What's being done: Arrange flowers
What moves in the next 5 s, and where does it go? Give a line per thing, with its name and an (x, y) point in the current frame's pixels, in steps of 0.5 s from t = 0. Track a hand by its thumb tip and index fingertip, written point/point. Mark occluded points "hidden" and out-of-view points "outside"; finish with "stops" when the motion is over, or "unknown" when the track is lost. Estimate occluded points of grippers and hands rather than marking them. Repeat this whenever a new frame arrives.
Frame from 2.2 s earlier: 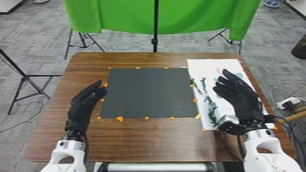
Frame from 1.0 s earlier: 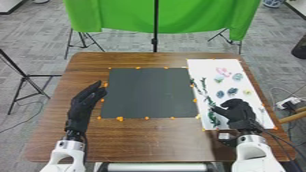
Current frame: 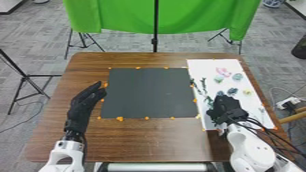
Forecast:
dense green leafy sprig: (212, 111) (197, 104) (168, 101) (134, 102) (127, 101) (125, 105) stops
left hand: (105, 91)/(100, 82) (101, 94)/(96, 84) (96, 96)/(92, 87) (94, 98)/(90, 89) (98, 97)/(94, 88) stops
right hand: (207, 112)/(213, 106) (193, 103)/(199, 97) (166, 100)/(171, 93) (132, 100)/(136, 94) (123, 97)/(129, 92) (123, 98)/(132, 91) (128, 97)/(137, 89) (133, 96)/(142, 87) (171, 81)/(182, 72) (240, 95)/(254, 87) (250, 113)/(264, 107)

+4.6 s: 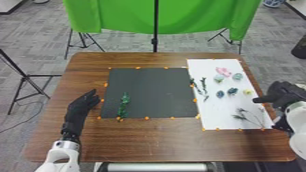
thin branched sprig with buds: (251, 117) (251, 117) (223, 107) (195, 97) (167, 100) (145, 104) (146, 109) (146, 109) (145, 108) stops
right hand: (253, 100)/(268, 93) (250, 116)/(263, 110) (224, 107)/(233, 102) (198, 98)/(203, 94) (169, 101)/(173, 97) (144, 104)/(149, 99) (143, 100)/(152, 94) (149, 93)/(161, 88) (150, 107)/(159, 104) (152, 106)/(162, 102) (161, 102)/(172, 97)

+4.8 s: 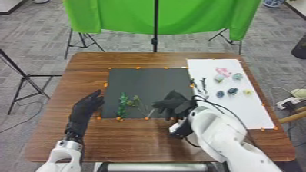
forked dark green sprig: (200, 88) (200, 88) (200, 88) (200, 86) (201, 83) (195, 87) (186, 95) (176, 103) (172, 105) stops
right hand: (153, 106)/(164, 100) (175, 97)/(186, 92) (192, 89)/(203, 84) (193, 87)/(201, 82) (193, 84)/(199, 79) (187, 87)/(193, 83) (178, 93)/(184, 90) (168, 99)/(175, 97) (161, 102)/(171, 96) (178, 96)/(186, 87) (207, 96)/(212, 85)

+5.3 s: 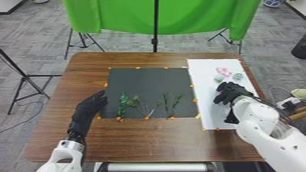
small blue flower: hidden hidden hidden (112, 87) (110, 94) (108, 101) stops
left hand: (108, 100)/(104, 91) (98, 99)/(94, 90) (88, 97)/(83, 89) (79, 96)/(73, 88) (82, 95)/(76, 87) (86, 94)/(80, 86) (86, 96)/(80, 88) (88, 97)/(83, 88) (89, 98)/(84, 89) (90, 98)/(85, 89) (89, 96)/(83, 87)
right hand: (214, 101)/(218, 90) (180, 97)/(182, 88) (146, 93)/(146, 85) (112, 89)/(109, 83) (112, 94)/(109, 86) (111, 99)/(108, 90) (174, 73)/(176, 61) (219, 86)/(225, 80) (227, 88)/(232, 83) (209, 72)/(212, 66) (149, 69)/(147, 63)

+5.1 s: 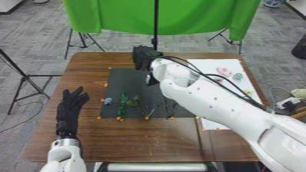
small yellow flower: (247, 92) (247, 92) (247, 92) (247, 92) (247, 92) (247, 92) (247, 91) (205, 72) (140, 82) (127, 93) (131, 97)
left hand: (88, 96)/(82, 87) (89, 95)/(83, 86) (93, 95)/(86, 86) (92, 96)/(85, 87) (92, 97)/(86, 88) (93, 98)/(87, 89) (93, 99)/(87, 90) (94, 99)/(87, 90) stops
right hand: (137, 68)/(134, 63) (128, 81)/(125, 76) (124, 86)/(122, 80) (129, 74)/(131, 63) (166, 73)/(172, 61) (240, 84)/(251, 75) (247, 92)/(251, 86) (207, 75)/(209, 70) (144, 85)/(142, 78) (132, 94)/(128, 88) (135, 97)/(130, 89)

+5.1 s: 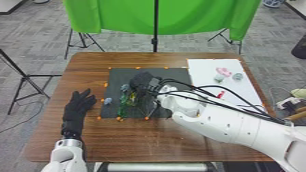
pale blue-white flower: (219, 78) (219, 78) hidden hidden hidden (170, 79) (144, 94) (146, 100) (148, 105) stops
right hand: (136, 97)/(131, 88) (146, 90)/(143, 79) (197, 65)/(204, 52) (210, 77)/(213, 66) (206, 80)/(207, 72) (172, 82)/(170, 75) (149, 91)/(146, 83) (157, 85)/(155, 76) (172, 80)/(173, 70) (217, 78)/(223, 67) (234, 81)/(236, 73)

